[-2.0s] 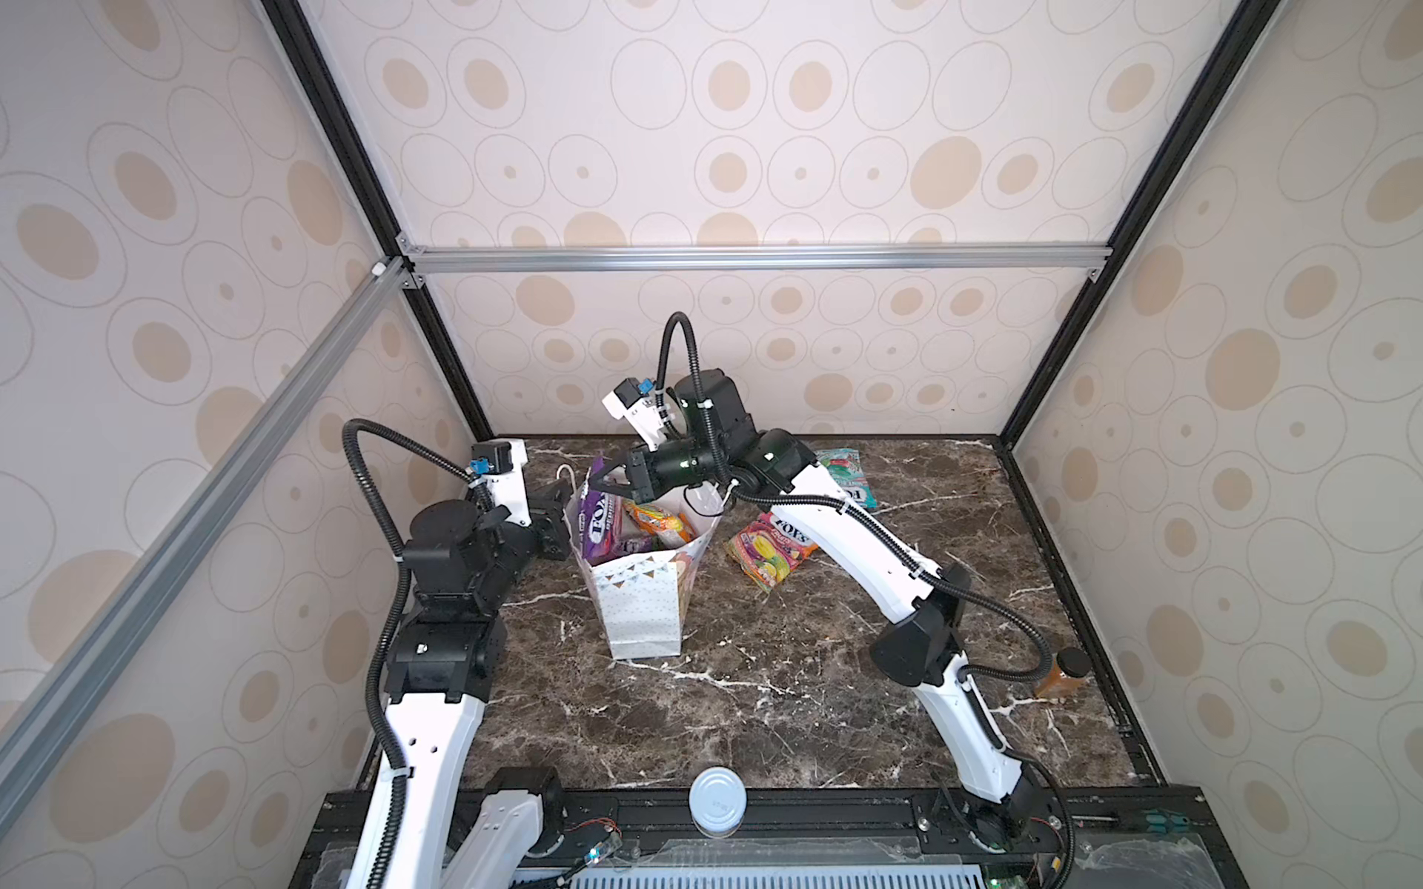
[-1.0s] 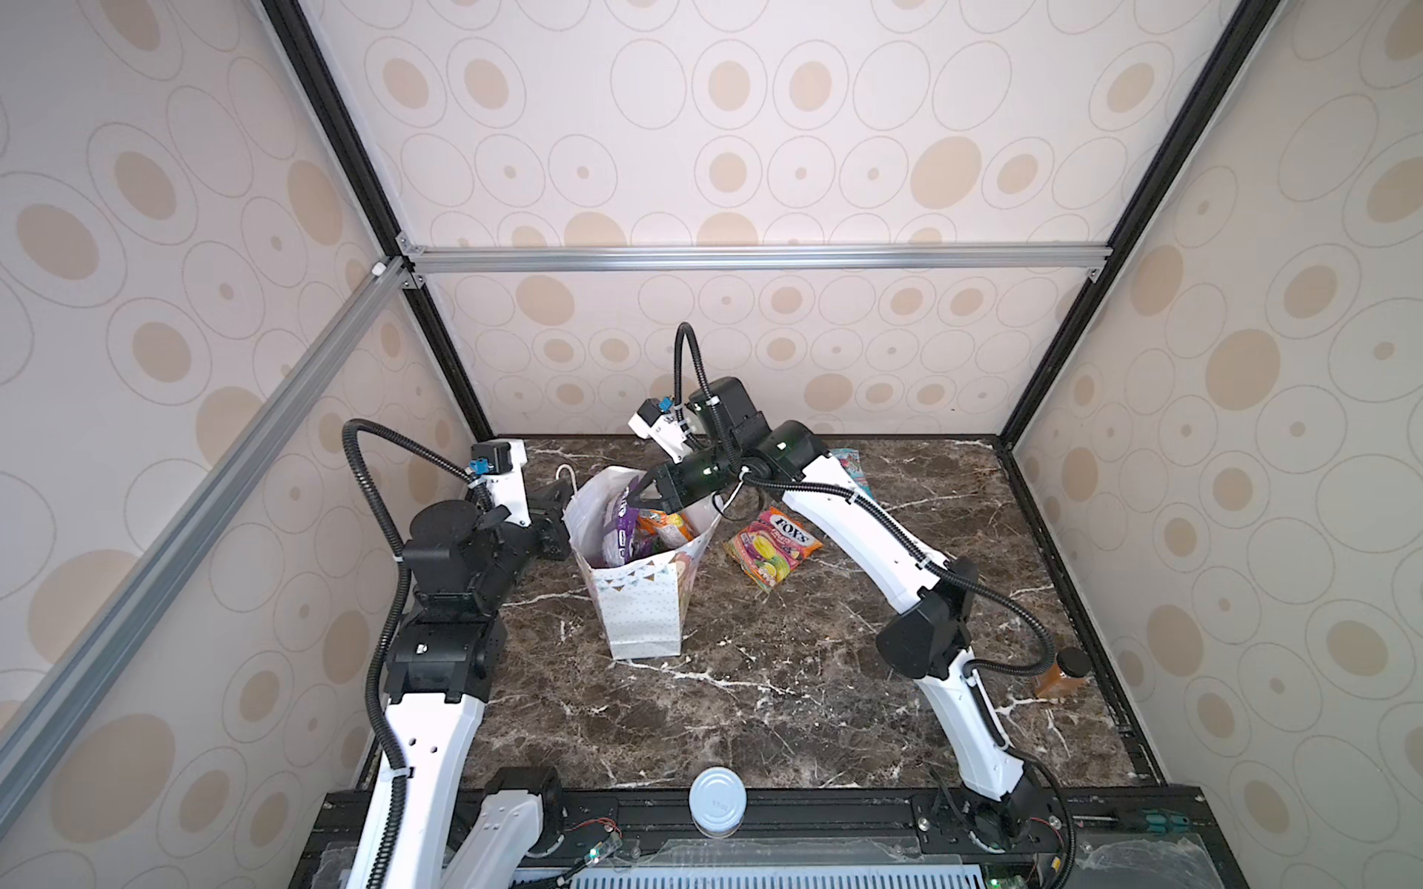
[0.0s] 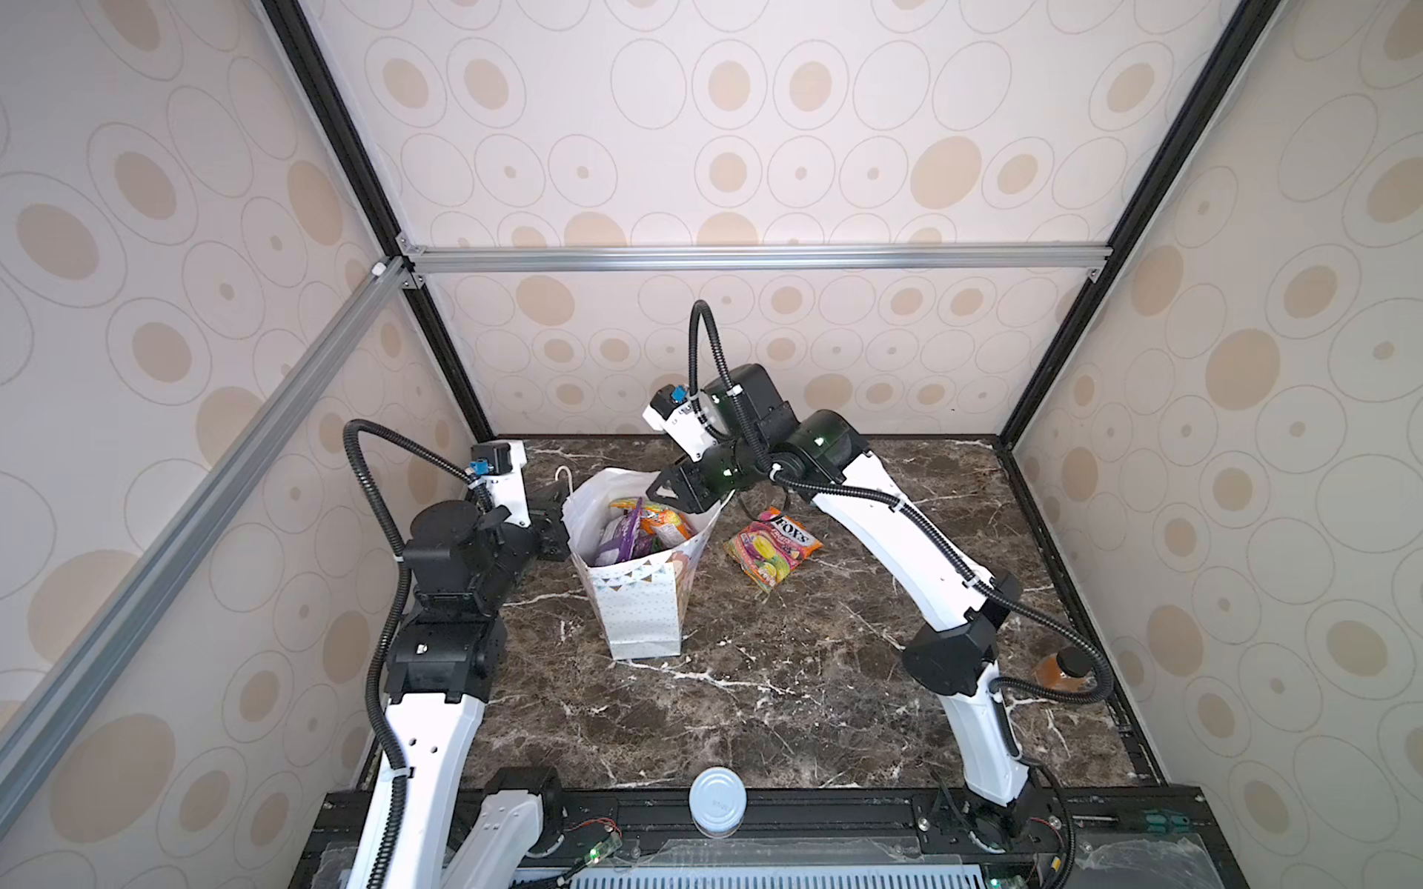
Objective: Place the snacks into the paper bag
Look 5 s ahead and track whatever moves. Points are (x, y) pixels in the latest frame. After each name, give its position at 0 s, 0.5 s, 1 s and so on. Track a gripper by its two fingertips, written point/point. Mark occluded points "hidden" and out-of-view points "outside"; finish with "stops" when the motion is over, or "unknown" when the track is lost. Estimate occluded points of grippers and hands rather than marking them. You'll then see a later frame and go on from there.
robot's right gripper: (645, 492)/(657, 483) (696, 482)/(708, 470) (776, 484)/(791, 475) (856, 527)/(871, 525) (861, 559)/(878, 564) (856, 564)/(871, 573) (829, 561)/(843, 573) (817, 540)/(830, 553) stops

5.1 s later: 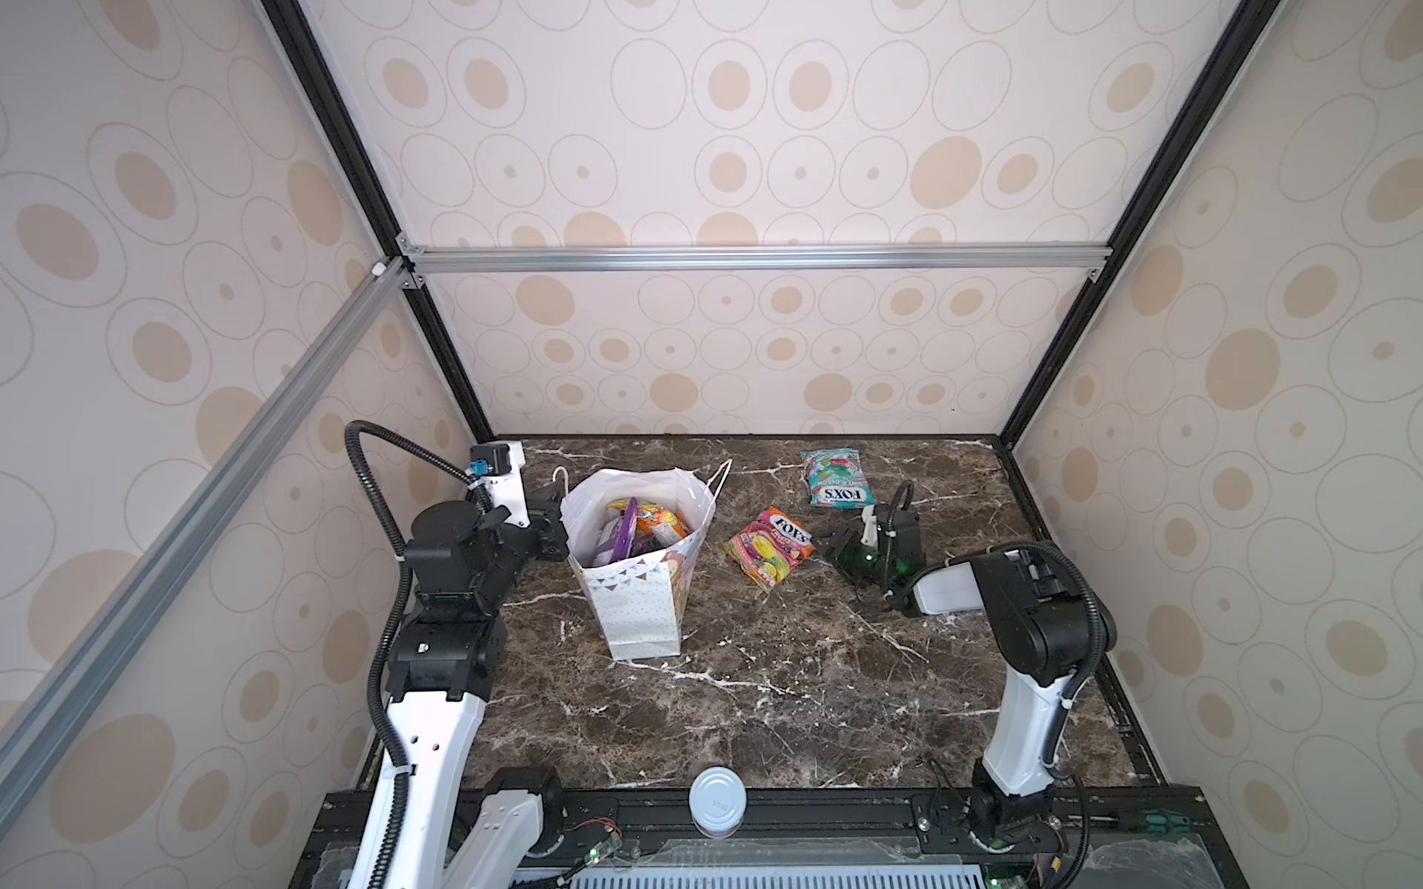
orange and pink Fox's candy packet: (772, 547) (769, 547) (767, 546) (770, 542) (787, 532) (803, 521) (813, 503) (809, 482) (801, 458) (775, 430) (725, 415)
robot's right gripper: (812, 538)/(825, 553) (805, 530)/(817, 544) (801, 529)/(809, 538) (803, 529)/(803, 529) (806, 518)/(806, 518) (814, 496)/(814, 496) (819, 483)/(819, 483) (826, 470)/(826, 470) (829, 429)/(829, 429) (795, 401)/(795, 401) (747, 379)/(747, 379)

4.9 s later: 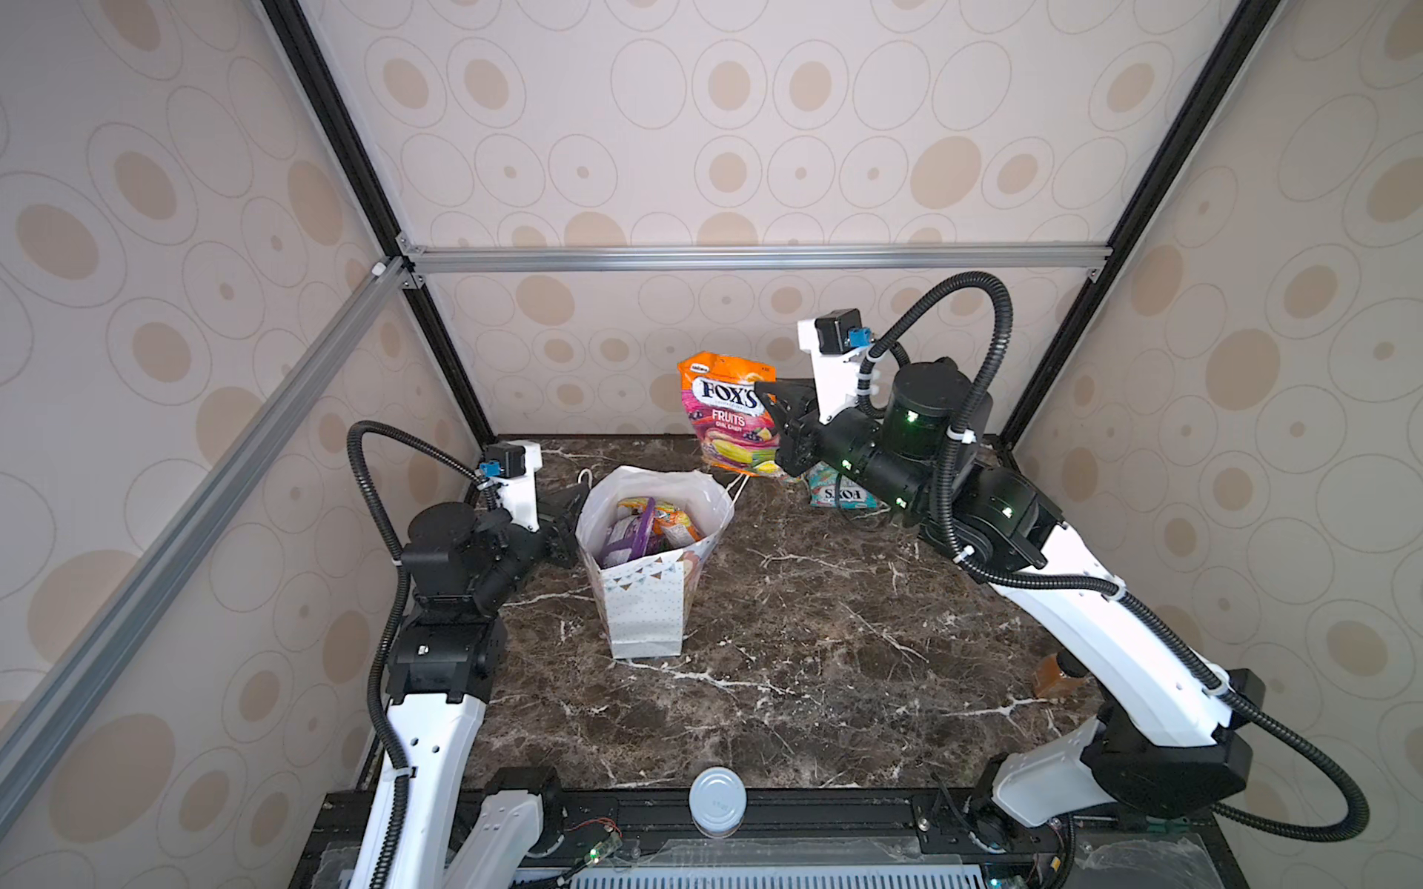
orange and pink Fox's candy packet: (734, 416) (691, 416) (657, 449) (652, 446) (657, 443) (656, 449) (643, 453) (629, 460) (631, 482) stops
robot's right gripper: (753, 384)/(753, 384) (695, 391)/(695, 391) (660, 416)/(660, 416) (663, 408)/(663, 408) (661, 407)/(661, 407) (657, 414)/(657, 414) (645, 421)/(645, 421) (639, 427)/(639, 427) (638, 450)/(649, 438) (661, 427)/(693, 405) (647, 460)/(682, 428)

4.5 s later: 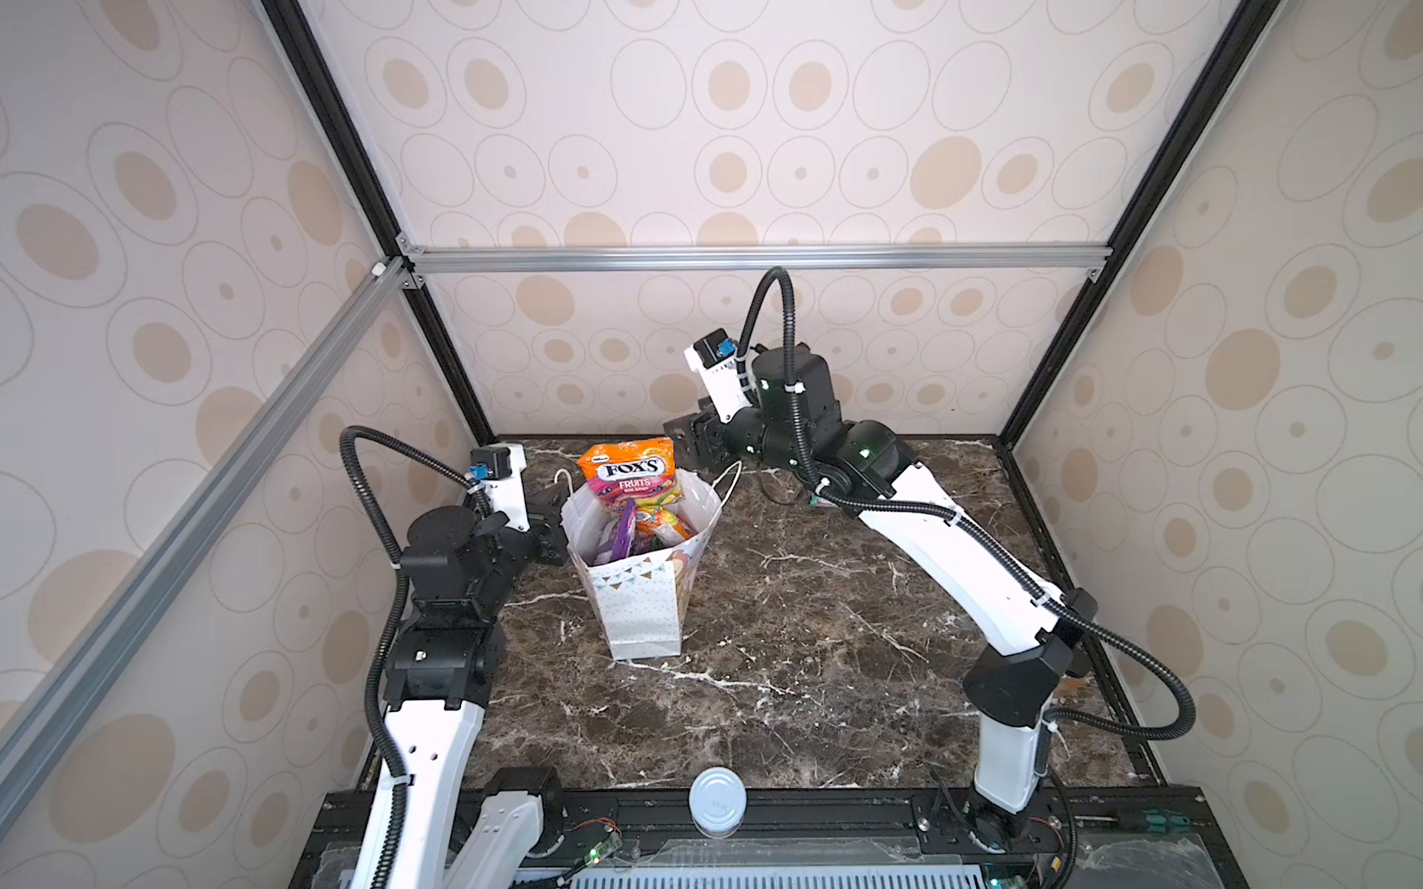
orange and pink Fox's candy packet: (634, 485) (634, 486) (634, 487) (631, 479) (629, 458) (627, 467) (632, 483) (643, 499) (636, 516) (634, 527) (653, 523)
robot's right gripper: (661, 427)/(693, 405) (647, 460)/(682, 428) (649, 468)/(669, 449) (658, 456)/(658, 456) (664, 421)/(664, 420) (661, 436)/(661, 436) (663, 450)/(663, 450) (666, 465)/(666, 465) (652, 496)/(652, 496) (644, 495)/(644, 495) (647, 487)/(663, 452)

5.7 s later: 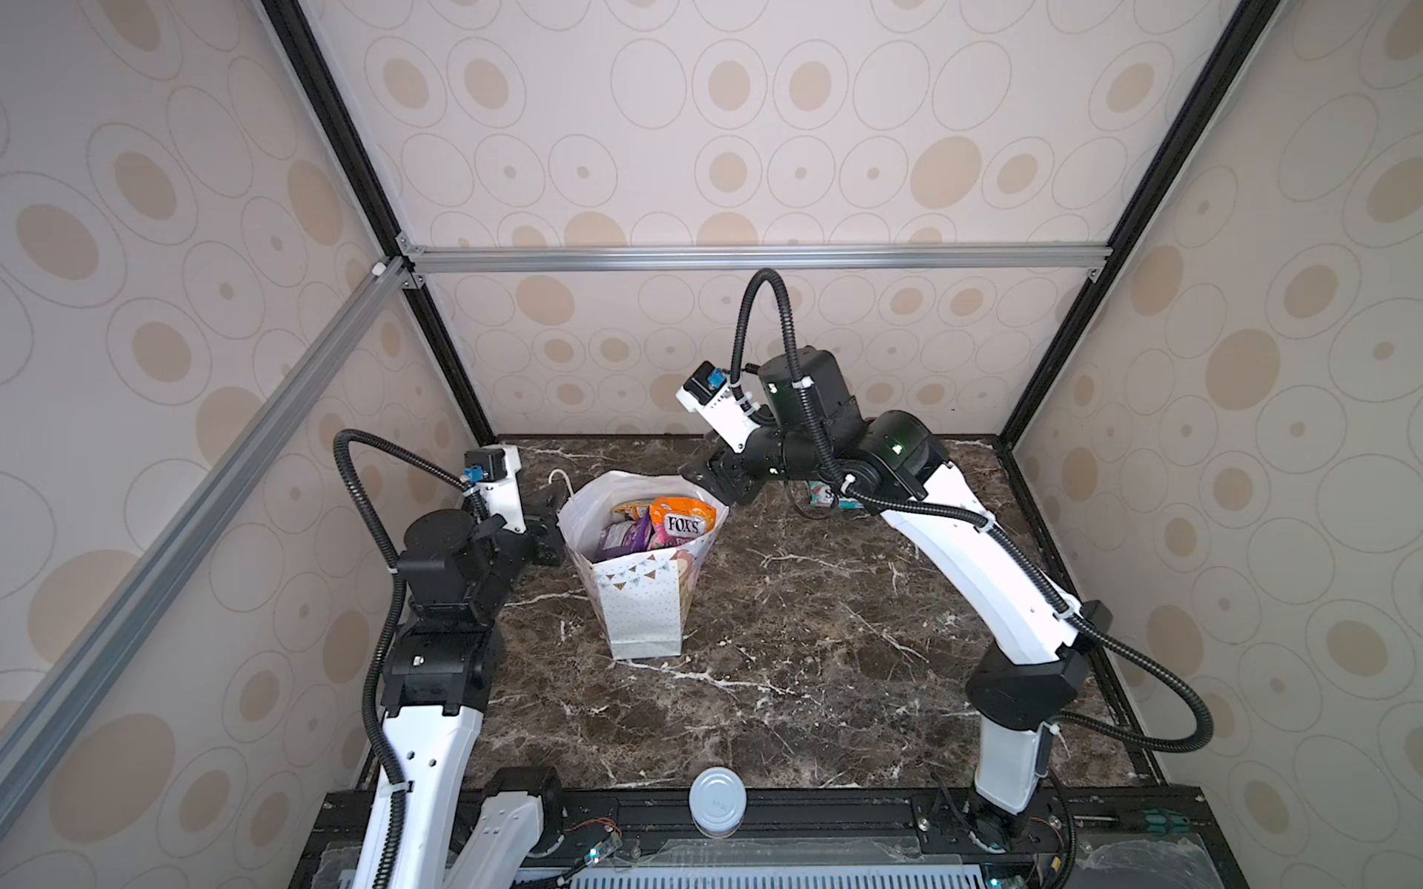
robot's right gripper: (678, 471)/(702, 441) (763, 489)/(794, 463) (854, 492)/(888, 486) (871, 499)/(900, 505) (865, 501)/(891, 509) (865, 495)/(889, 504) (861, 488)/(886, 494) (859, 498)/(883, 502) (854, 497)/(878, 501) (857, 504)/(868, 506) (860, 512)/(860, 512)

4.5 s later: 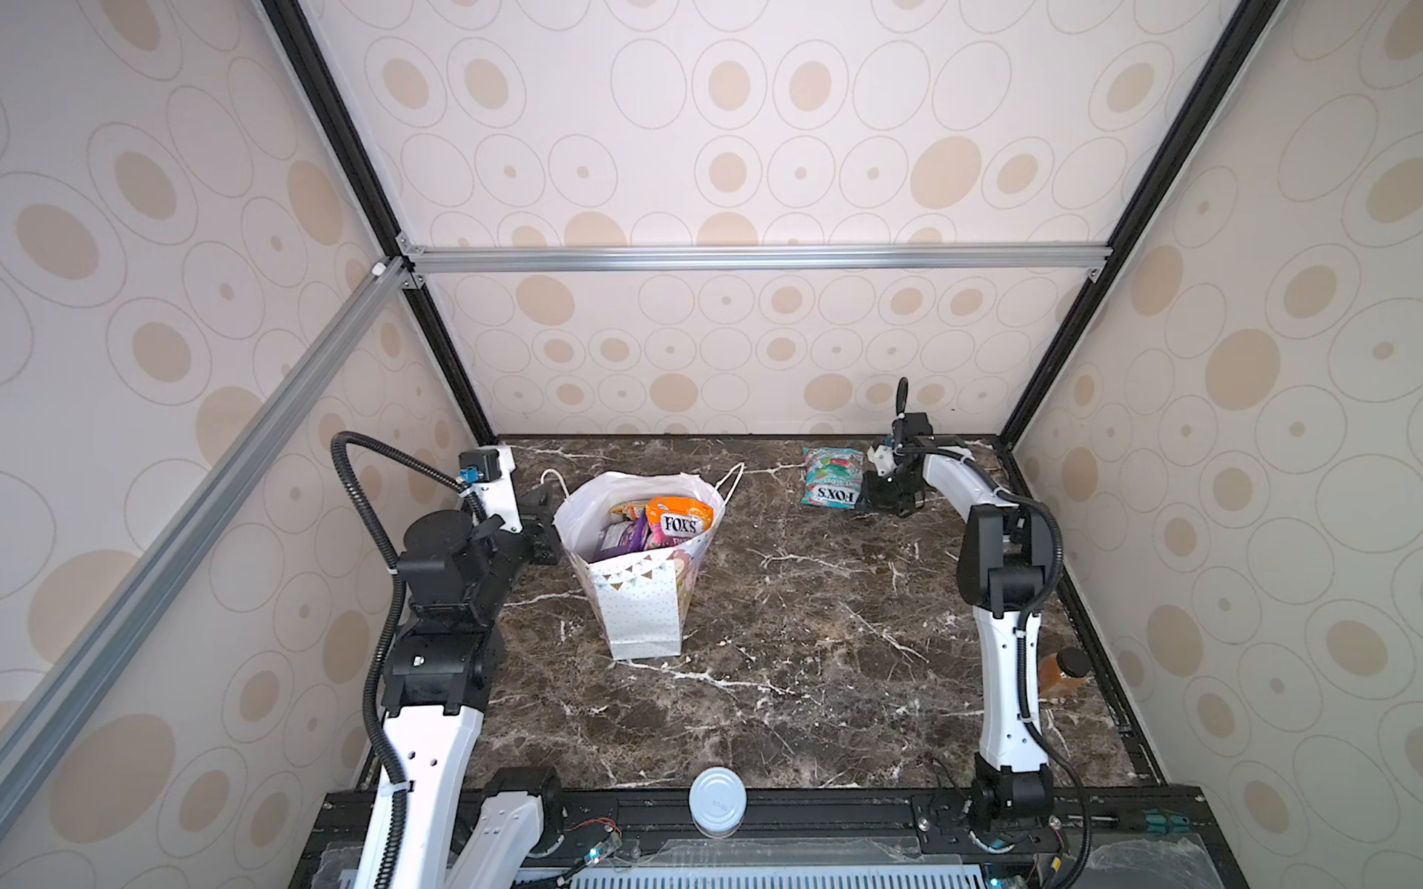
robot's right gripper: (857, 504)/(868, 506) (860, 512)/(860, 512) (841, 514)/(862, 509) (824, 521)/(842, 505) (832, 509)/(843, 499) (836, 506)/(839, 504) (836, 503)/(836, 503) (829, 507)/(850, 489) (833, 507)/(861, 483) (842, 501)/(854, 492) (849, 501)/(849, 501)

